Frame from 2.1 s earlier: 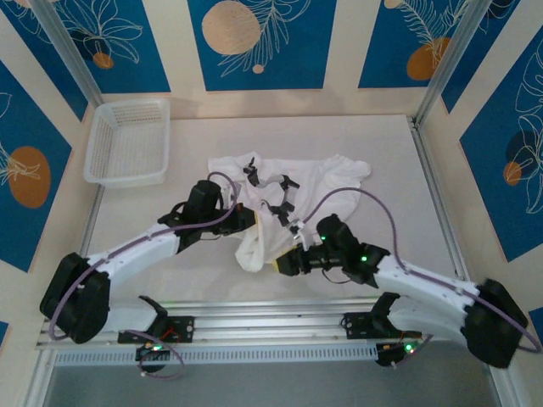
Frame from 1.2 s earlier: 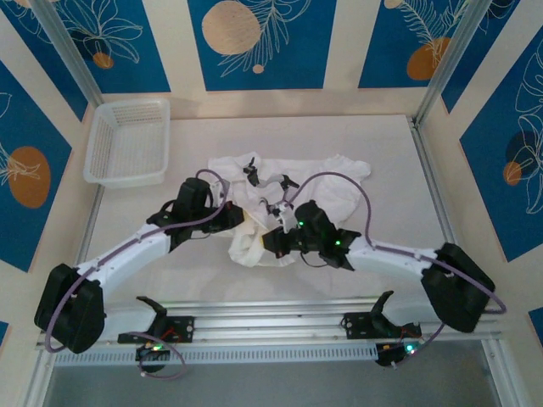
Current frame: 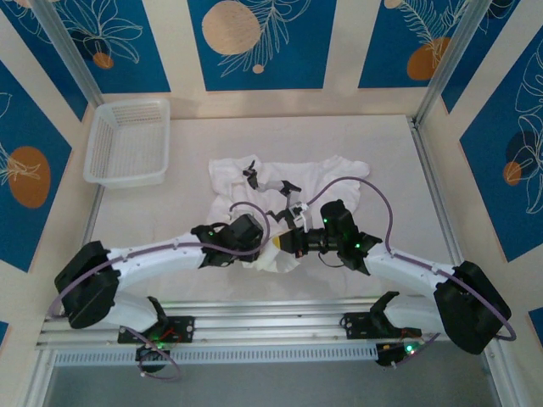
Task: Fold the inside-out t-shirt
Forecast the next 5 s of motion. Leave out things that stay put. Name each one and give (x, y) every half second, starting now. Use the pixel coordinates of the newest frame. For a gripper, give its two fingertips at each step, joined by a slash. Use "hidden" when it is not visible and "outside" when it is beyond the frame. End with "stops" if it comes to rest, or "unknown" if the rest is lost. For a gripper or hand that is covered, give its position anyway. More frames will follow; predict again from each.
white t-shirt: (283, 204) (283, 205) (283, 206) (282, 210) (276, 225) (272, 246) stops
robot's left gripper: (235, 243)/(253, 246) (263, 223)/(263, 223) (274, 221)/(274, 221) (277, 217)/(277, 217) (264, 206)/(266, 204) (227, 196)/(240, 196) (255, 210)/(266, 212) (268, 203)/(268, 203) (251, 178)/(251, 178) (252, 183)/(252, 183) (252, 183)/(252, 183)
robot's right gripper: (274, 240)/(275, 240) (294, 238)/(295, 238) (292, 231)/(303, 225) (280, 227)/(296, 211) (278, 227)/(278, 226) (282, 223)/(283, 222) (277, 229)/(278, 228) (277, 228)/(278, 227) (289, 236)/(300, 227) (272, 210)/(281, 202) (259, 198)/(265, 195)

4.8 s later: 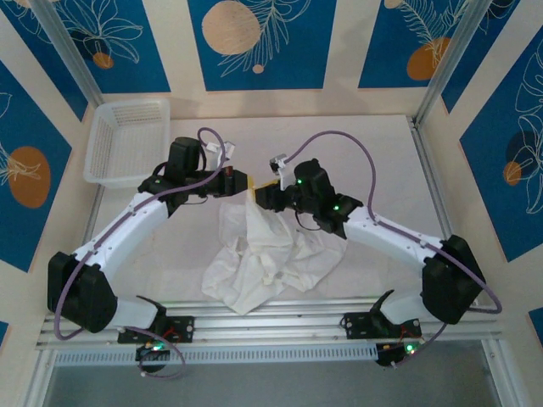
robot's right gripper: (254, 191)/(262, 187) (276, 202)/(283, 201) (272, 212)/(287, 211) (272, 202)/(283, 198) (267, 197)/(279, 193) (287, 199)/(293, 198) (291, 213)/(305, 214) (280, 200)/(291, 198) (306, 208)/(311, 208) (275, 199)/(285, 199) (287, 207)/(288, 207)

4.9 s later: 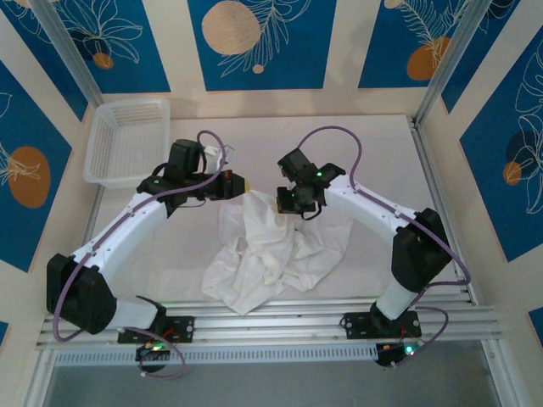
robot's left gripper: (248, 187)/(248, 187) (233, 180)/(233, 180) (219, 168)/(231, 169) (265, 189)/(275, 193) (270, 192)/(270, 192) (253, 176)/(253, 176) (234, 169)/(234, 169) (269, 200)/(269, 200) (237, 178)/(251, 176) (222, 191)/(235, 189) (207, 193)/(221, 190)
robot's right gripper: (283, 208)/(287, 208) (284, 188)/(284, 188) (282, 184)/(283, 184) (282, 188)/(282, 188) (286, 187)/(288, 187) (307, 179)/(316, 183) (296, 209)/(297, 209) (311, 191)/(319, 194) (293, 210)/(304, 212) (275, 222)/(286, 229) (289, 210)/(290, 210)

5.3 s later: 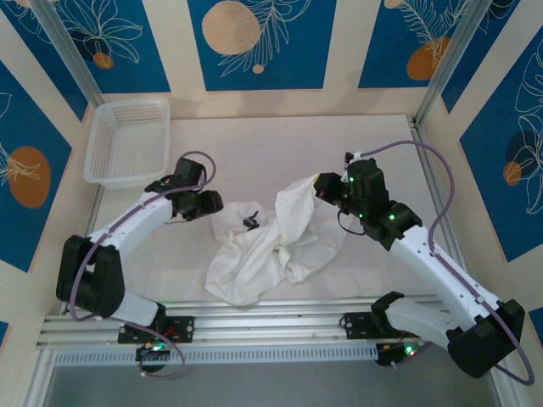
white t-shirt: (276, 240) (277, 228) (286, 161) (274, 155) (280, 204) (285, 224) (289, 232) (291, 237) (285, 172) (274, 93) (278, 137)
robot's left gripper: (202, 211)/(218, 206) (213, 233)/(216, 232) (162, 121)/(162, 121) (124, 105)/(124, 105) (149, 127)/(149, 127) (182, 183)/(187, 178) (219, 224)/(225, 222) (226, 222)/(231, 219) (183, 93)/(183, 93) (101, 43)/(101, 43) (78, 61)/(78, 61)
robot's right gripper: (317, 180)/(317, 180) (321, 190)/(321, 191) (387, 104)/(388, 104) (402, 85)/(403, 85) (386, 99)/(386, 99) (344, 159)/(344, 159) (340, 160)/(341, 160) (343, 161)/(344, 161) (383, 78)/(383, 79) (431, 20)/(432, 20) (439, 34)/(440, 33)

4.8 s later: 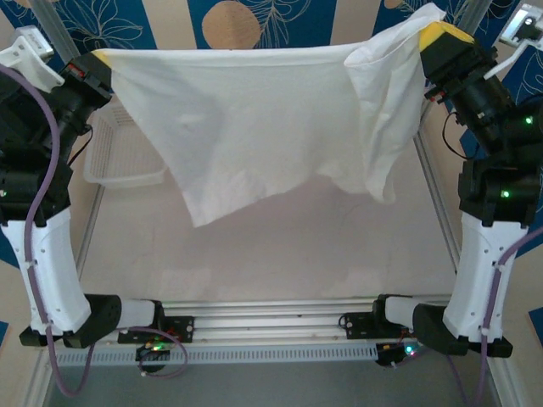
white t-shirt: (271, 117) (285, 162) (287, 188) (290, 204) (291, 204) (287, 203) (279, 201) (280, 201) (278, 199) stops
robot's left gripper: (100, 56)/(100, 56) (47, 76)/(47, 76) (145, 100)/(145, 100) (160, 107)/(175, 98) (223, 192)/(235, 189) (204, 207)/(208, 204) (184, 191)/(195, 183) (223, 198)/(239, 196) (223, 203)/(239, 203) (228, 209)/(244, 209) (230, 209)/(246, 209)
robot's right gripper: (430, 22)/(431, 21) (443, 53)/(443, 52) (352, 52)/(355, 54) (352, 66)/(363, 89) (373, 166)/(380, 181) (361, 209)/(369, 226) (346, 191)/(359, 209) (358, 231)/(365, 242) (320, 217)/(324, 219) (350, 216)/(361, 228) (357, 245)/(358, 245)

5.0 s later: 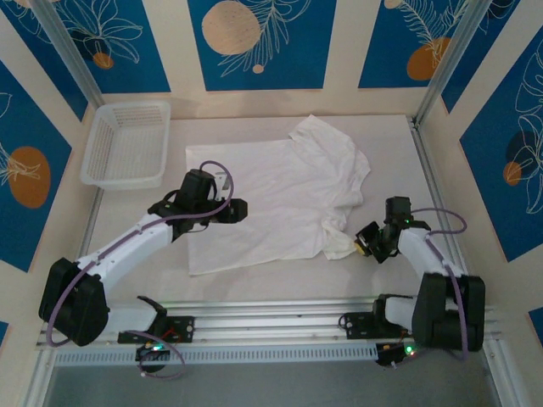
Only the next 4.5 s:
robot's right gripper: (357, 245)/(358, 246) (292, 268)/(308, 270) (335, 251)/(346, 259) (310, 263)/(316, 266) (281, 242)/(282, 242) (292, 214)/(301, 218) (295, 262)/(304, 267) (286, 258)/(294, 263) (286, 255)/(287, 256) (286, 240)/(292, 243)

